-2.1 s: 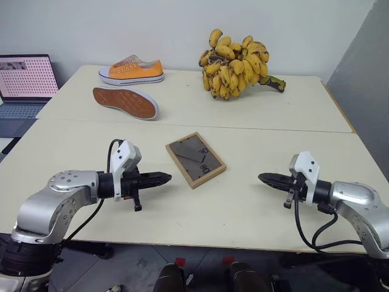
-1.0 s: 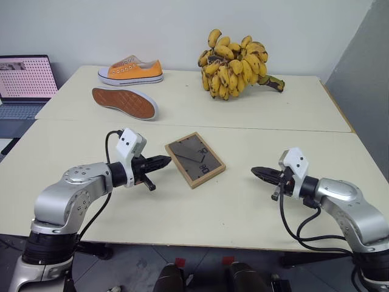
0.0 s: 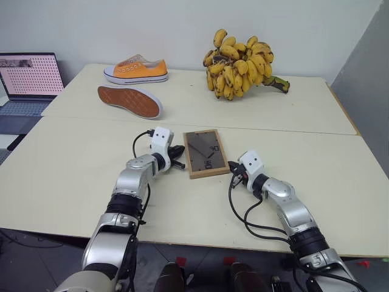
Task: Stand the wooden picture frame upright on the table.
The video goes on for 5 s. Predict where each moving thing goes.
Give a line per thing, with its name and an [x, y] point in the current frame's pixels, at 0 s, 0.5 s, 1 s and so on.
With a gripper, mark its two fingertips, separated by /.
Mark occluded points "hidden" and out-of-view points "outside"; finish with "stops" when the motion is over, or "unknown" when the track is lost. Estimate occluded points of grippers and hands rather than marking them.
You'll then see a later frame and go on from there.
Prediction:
wooden picture frame: [206, 153] [213, 156] [210, 156] [209, 156] [207, 152] [207, 144] [210, 132] [218, 117] [225, 112] [228, 107] [229, 102]
left gripper: [185, 147]/[183, 150] [194, 149]/[192, 151] [181, 158]/[178, 159] [192, 161]/[188, 163] [201, 160]/[196, 163] [203, 152]/[198, 154] [201, 139]/[197, 142] [205, 130]/[201, 133] [211, 126]/[207, 129] [215, 121]/[211, 125] [215, 116]/[212, 120]
right gripper: [227, 163]/[229, 162] [231, 160]/[233, 158] [243, 164]/[245, 162] [237, 166]/[239, 164] [223, 165]/[225, 163] [228, 163]/[230, 161] [242, 146]/[246, 143] [255, 93]/[266, 86] [220, 104]/[236, 94] [220, 103]/[236, 94] [223, 100]/[240, 92]

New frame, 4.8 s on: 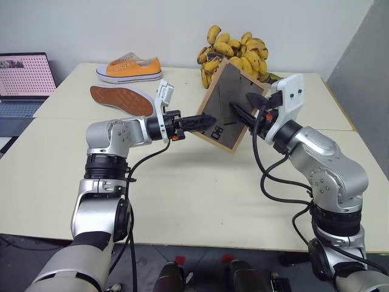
wooden picture frame: [230, 105] [227, 98] [227, 98] [223, 105] [218, 132] [216, 131] [219, 132] [222, 132] [220, 130] [206, 120] [201, 145]
left gripper: [216, 119]/[213, 123] [215, 112]/[211, 116] [215, 111]/[212, 115] [212, 116]/[209, 120] [206, 138]/[202, 141] [204, 137]/[200, 140] [207, 137]/[203, 139] [210, 136]/[206, 138] [202, 143]/[197, 144] [154, 179]/[145, 169] [137, 182]/[127, 170]
right gripper: [229, 102]/[246, 94] [219, 99]/[236, 90] [226, 101]/[248, 88] [244, 122]/[265, 103] [258, 140]/[269, 119] [248, 134]/[260, 117] [247, 132]/[254, 118] [246, 130]/[249, 118] [239, 131]/[241, 121] [213, 143]/[220, 134] [201, 170]/[209, 162]

